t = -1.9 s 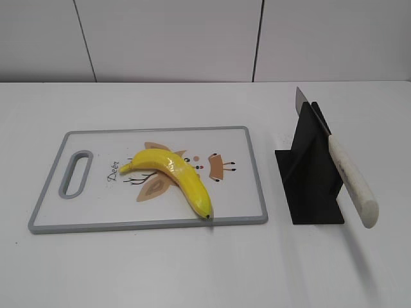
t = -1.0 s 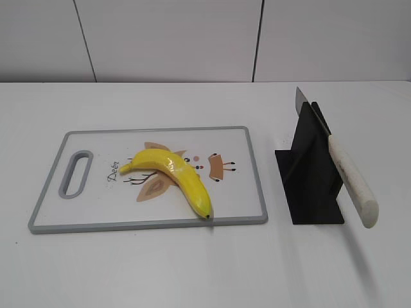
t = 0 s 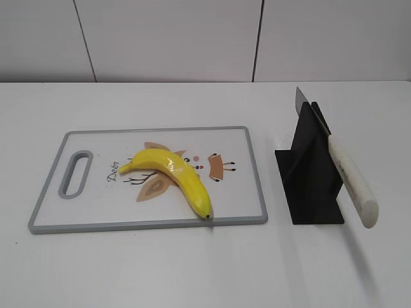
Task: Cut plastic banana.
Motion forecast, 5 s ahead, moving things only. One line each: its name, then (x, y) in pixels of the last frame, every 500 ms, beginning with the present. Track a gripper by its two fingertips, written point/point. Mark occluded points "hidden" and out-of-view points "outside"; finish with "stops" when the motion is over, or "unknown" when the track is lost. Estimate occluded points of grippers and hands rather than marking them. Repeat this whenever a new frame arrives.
white-handled kitchen knife: (335, 150) (335, 150) (335, 150) (335, 150) (335, 150) (336, 152) (345, 125) (354, 95) (360, 55) (349, 35) (310, 45)
robot's right gripper: outside outside (389, 178)/outside (346, 188)/(391, 180) (324, 198)/(359, 194) (341, 203)/(355, 202) (344, 191)/(357, 191) (354, 146)/(368, 146) (378, 64)/(394, 64) (378, 58)/(392, 56) (351, 70)/(359, 63)

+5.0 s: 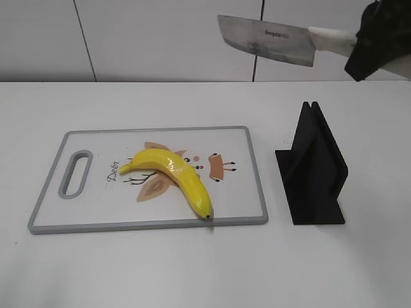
white-handled kitchen knife: (315, 46) (257, 49) (201, 74) (188, 85) (190, 90) (191, 116) (195, 146) (195, 140) (198, 94) (200, 83) (209, 79)
robot's left gripper: outside outside (99, 36)/(98, 81) (120, 73)/(120, 90) (125, 97)/(125, 97) (137, 123)/(137, 123) (152, 167)/(152, 167) (152, 161)/(152, 161) (139, 98)/(139, 98) (135, 78)/(135, 88) (111, 19)/(125, 59)
robot's right gripper: (355, 71)/(364, 65) (293, 63)/(297, 56) (251, 90)/(250, 82) (243, 96)/(242, 88) (245, 99)/(244, 90) (251, 124)/(249, 117) (246, 167)/(245, 160) (248, 165)/(247, 157) (258, 102)/(256, 94) (259, 96)/(258, 87) (266, 89)/(265, 80)

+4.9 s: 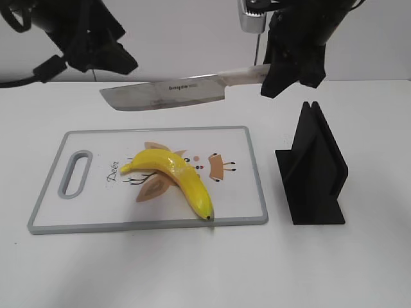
white-handled kitchen knife: (205, 87) (230, 38) (279, 40) (338, 59) (358, 99) (350, 125) (341, 141) (338, 145) (335, 149) stops
robot's left gripper: (123, 27)/(132, 70) outside outside outside outside outside stops
robot's right gripper: (265, 93)/(263, 85) (271, 61)/(277, 55) (295, 75)/(304, 72) (355, 85)/(370, 85) (363, 137)/(377, 138) (353, 149)/(367, 150) (343, 179)/(356, 180) (332, 186)/(381, 188) outside outside outside

